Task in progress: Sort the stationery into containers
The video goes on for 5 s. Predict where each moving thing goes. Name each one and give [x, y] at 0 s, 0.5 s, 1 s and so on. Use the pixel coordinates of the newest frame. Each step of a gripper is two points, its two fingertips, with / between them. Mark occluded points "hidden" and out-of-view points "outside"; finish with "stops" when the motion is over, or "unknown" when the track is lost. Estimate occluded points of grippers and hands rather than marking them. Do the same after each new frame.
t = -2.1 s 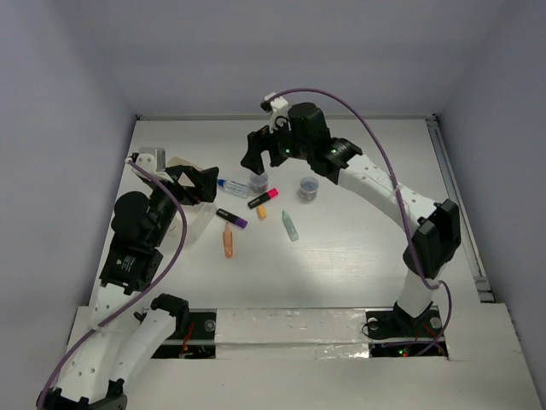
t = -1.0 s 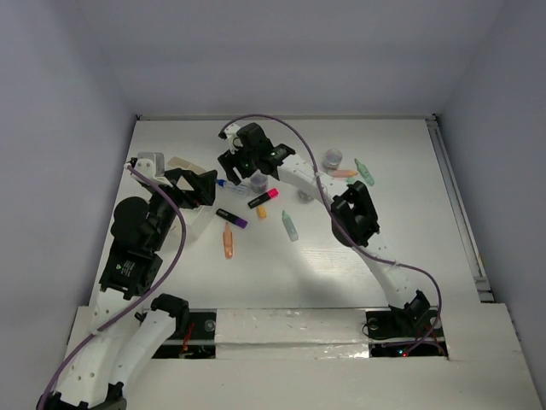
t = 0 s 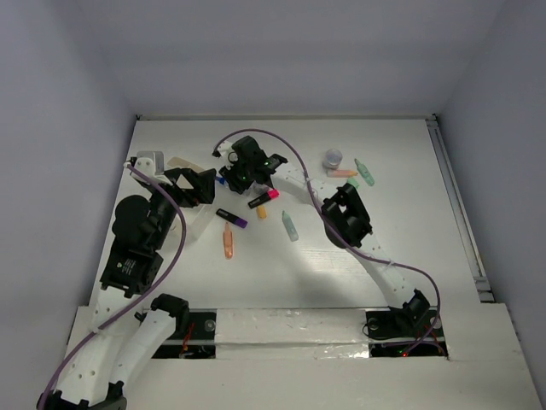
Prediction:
clear spray bottle with blue cap: [232, 186] [233, 186] [236, 184] [233, 165] [242, 165] [243, 169] [243, 168] [225, 164] [201, 158] [195, 158] hidden
robot's left gripper: [181, 168]/[215, 169] [187, 169]/[219, 169] [188, 174]/[219, 170] [199, 173]/[225, 166] [226, 168]/[244, 160] [235, 162]/[246, 156] [240, 161]/[244, 159] [225, 149]/[230, 147] [177, 141]/[183, 139] [177, 138]/[183, 135] [180, 146]/[185, 143]
robot's right gripper: [230, 189]/[235, 183] [230, 189]/[234, 182] [232, 187]/[237, 181] [233, 171]/[240, 165] [244, 177]/[250, 171] [245, 180]/[251, 174] [245, 179]/[251, 173] [249, 187]/[266, 173] [282, 218]/[299, 205] stops

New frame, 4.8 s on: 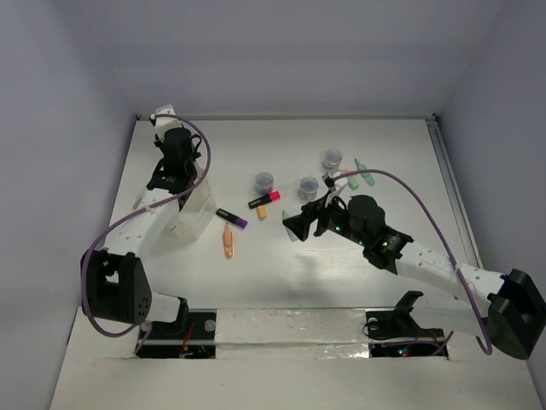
black highlighter with purple cap: [231, 218] [231, 218] [231, 218] [231, 218] [231, 218] [231, 218] [233, 217] [238, 208] [244, 201] [249, 197] [230, 183]
robot's left gripper: [178, 145]/[183, 143] [187, 154]/[193, 152] [173, 153]/[202, 142] [173, 147]/[205, 140] [179, 181]/[211, 180] [176, 184]/[208, 182] [175, 184]/[207, 181] [178, 184]/[208, 179] [213, 185]/[230, 179] [230, 182]/[240, 178] [236, 179]/[238, 178]
robot's right gripper: [282, 221]/[298, 209] [282, 221]/[299, 208] [282, 221]/[299, 210] [275, 221]/[281, 216] [241, 225]/[253, 217] [232, 223]/[242, 212] [237, 224]/[245, 216] [240, 224]/[243, 219] [247, 204]/[252, 200] stops

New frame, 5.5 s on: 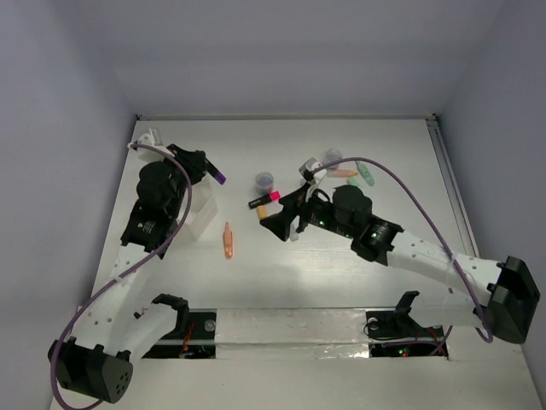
black highlighter with purple cap: [212, 169] [164, 152] [168, 155] [172, 159] [176, 162] [180, 166] stops
small clear jar of paper clips: [264, 183] [264, 183] [264, 183] [264, 183] [264, 183] [264, 183] hidden hidden [255, 178] stops
small orange cap: [261, 212] [261, 212] [261, 212] [261, 212] [261, 212] [261, 212] [261, 212] [262, 213] [270, 217] [278, 221] [279, 222]
robot's left gripper: [198, 154]/[201, 152] [136, 131]/[139, 128] [149, 130]/[151, 128] [161, 143]/[164, 142] [157, 152]/[177, 139] [147, 122]/[172, 109] [182, 179]/[207, 175] [196, 187]/[222, 189] [198, 189]/[223, 192] [199, 189]/[225, 191] [239, 192]/[250, 192]
robot's right gripper: [260, 220]/[276, 202] [271, 233]/[288, 214] [271, 234]/[287, 215] [271, 234]/[287, 215] [272, 230]/[289, 213] [270, 221]/[283, 214] [262, 200]/[281, 197] [257, 198]/[275, 198] [261, 191]/[268, 191] [265, 195]/[269, 195] [257, 189]/[260, 188]

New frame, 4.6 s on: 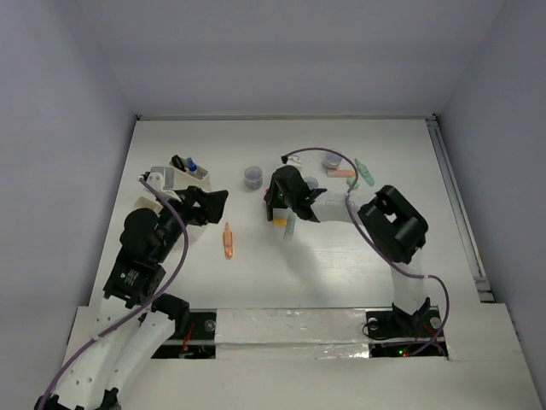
black highlighter with pink cap: [269, 204] [265, 200] [264, 209] [261, 210] [250, 189] [218, 152] hidden hidden hidden hidden hidden
robot's left gripper: [203, 189]/[226, 191] [246, 197]/[254, 197] [256, 193]/[261, 195] [257, 194]/[259, 195] [247, 177]/[250, 177] [199, 133]/[203, 131] [154, 134]/[159, 131] [157, 131]/[161, 129] [164, 143]/[168, 141] [161, 146]/[182, 136] [151, 110]/[180, 98]
robot's right gripper: [266, 196]/[270, 197] [257, 193]/[259, 191] [255, 203]/[256, 200] [253, 209]/[253, 207] [257, 219]/[257, 208] [281, 226]/[288, 209] [286, 231]/[298, 217] [286, 231]/[297, 217] [285, 231]/[298, 217] [288, 226]/[303, 214] [296, 214]/[317, 207]

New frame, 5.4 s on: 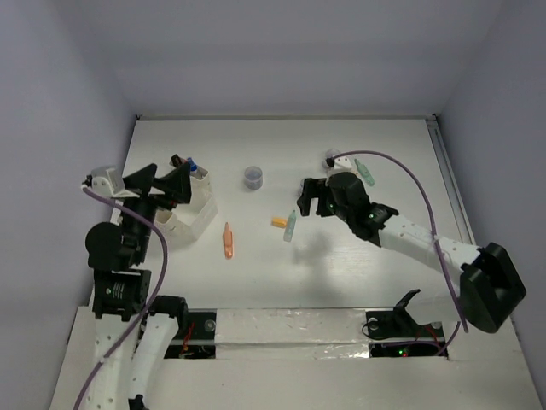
robot's left gripper: [156, 162]/[188, 160] [161, 195]/[195, 195] [162, 196]/[196, 196] [162, 196]/[195, 195] [161, 195]/[194, 193] [161, 195]/[195, 193] [161, 195]/[195, 193] [161, 195]/[195, 193] [182, 187]/[213, 185] [245, 177]/[272, 176] [245, 172]/[273, 172]
robot's right gripper: [299, 200]/[325, 197] [297, 189]/[322, 188] [300, 187]/[320, 185] [293, 177]/[310, 174] [196, 186]/[210, 175] [184, 197]/[196, 186] [187, 210]/[199, 198] [187, 212]/[200, 197] [212, 199]/[227, 186] [302, 208]/[319, 203] [300, 214]/[318, 208]

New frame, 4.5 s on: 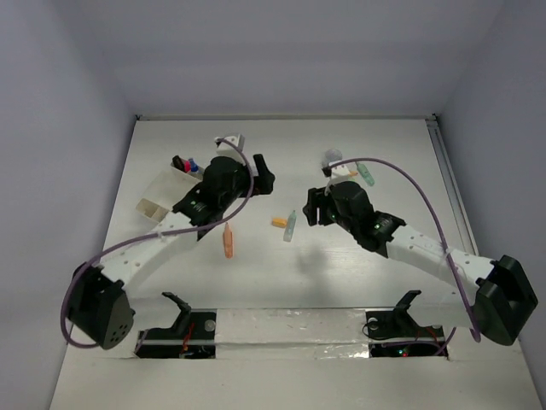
small clear jar of paper clips: hidden hidden hidden hidden hidden [163, 178] [165, 183] [167, 191] [169, 197] [169, 197] hidden
robot's left gripper: [245, 177]/[272, 176] [245, 172]/[273, 172] [239, 175]/[262, 175] [246, 173]/[262, 174] [190, 102]/[210, 96] [149, 171]/[166, 164] [152, 179]/[168, 172] [152, 185]/[168, 178] [148, 184]/[171, 174] [162, 154]/[189, 146] [183, 174]/[213, 174]
robot's right gripper: [302, 208]/[319, 203] [300, 214]/[318, 208] [299, 214]/[317, 208] [298, 214]/[315, 208] [297, 214]/[315, 208] [299, 213]/[315, 206] [299, 213]/[316, 206] [299, 213]/[316, 206] [300, 211]/[318, 205] [305, 210]/[324, 206] [325, 172]/[348, 174]

